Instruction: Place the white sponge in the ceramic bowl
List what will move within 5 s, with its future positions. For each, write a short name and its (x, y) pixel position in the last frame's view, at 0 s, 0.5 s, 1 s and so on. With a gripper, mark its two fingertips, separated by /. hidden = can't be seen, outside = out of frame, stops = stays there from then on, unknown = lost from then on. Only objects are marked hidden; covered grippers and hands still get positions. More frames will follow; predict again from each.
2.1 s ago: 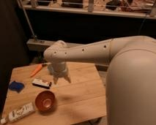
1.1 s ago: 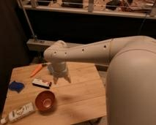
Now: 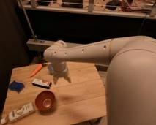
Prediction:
robot's right gripper: (55, 83)/(70, 81) (55, 83)/(70, 81) (55, 83)/(70, 81) (45, 82)/(60, 77) (23, 85)/(37, 76) (10, 89)/(21, 78) (6, 91)/(16, 79) (3, 92)/(13, 79) (5, 91)/(15, 79) (7, 90)/(16, 79) (7, 91)/(17, 79)

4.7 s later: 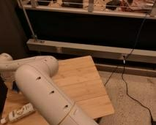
blue sponge: (17, 87) (17, 87) (17, 87) (17, 87) (18, 87) (27, 82) (41, 83) (46, 91) (48, 97) (48, 99) (48, 100)
robot's right gripper: (7, 91)/(16, 79) (8, 92)/(17, 80) (7, 95)/(16, 84) (10, 94)/(15, 88) (15, 87)/(16, 86) (31, 81)/(31, 80) (41, 83)/(42, 82) (46, 91)/(47, 91) (47, 97)/(48, 96) (45, 103)/(50, 96) (39, 107)/(50, 92)

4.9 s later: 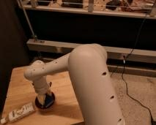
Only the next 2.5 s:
blue sponge: (48, 100) (48, 98) (48, 96) (48, 95) stops
brown ceramic bowl: (45, 101) (46, 98) (48, 95) stops
robot's right gripper: (40, 107)/(50, 93) (39, 107)/(51, 92) (39, 105)/(50, 91) (37, 99)/(49, 85) (43, 87)/(56, 76) (50, 79)/(64, 71)

